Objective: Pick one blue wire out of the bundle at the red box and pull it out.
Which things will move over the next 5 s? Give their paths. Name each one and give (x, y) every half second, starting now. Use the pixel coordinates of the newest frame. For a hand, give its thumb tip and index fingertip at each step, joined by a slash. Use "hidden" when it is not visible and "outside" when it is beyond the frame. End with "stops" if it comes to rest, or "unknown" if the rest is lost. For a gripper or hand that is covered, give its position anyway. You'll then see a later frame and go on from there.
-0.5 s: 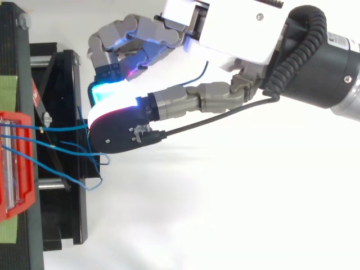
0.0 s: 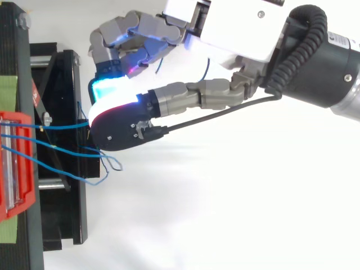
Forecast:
blue wire: (109, 114) (111, 126) (114, 138) (116, 148) (119, 154) (119, 158) (117, 160) (117, 162) (117, 163) (117, 163) (117, 166)
five-fingered robot hand: (92, 132)/(103, 116) (98, 141)/(108, 129) (103, 150)/(113, 141) (108, 156)/(118, 153) (110, 146)/(125, 165) (115, 152)/(127, 172) (122, 174)/(123, 172) (122, 181)/(121, 172) (120, 180)/(121, 173) (118, 181)/(120, 174) (118, 184)/(121, 177)

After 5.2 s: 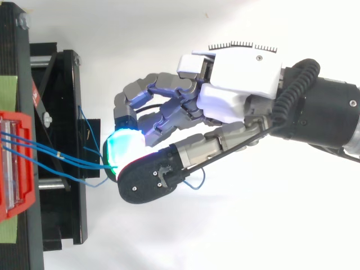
blue wire: (117, 167) (123, 164) (129, 161) (135, 158) stops
five-fingered robot hand: (119, 186)/(121, 179) (135, 185)/(138, 176) (151, 185)/(155, 174) (168, 184)/(173, 172) stops

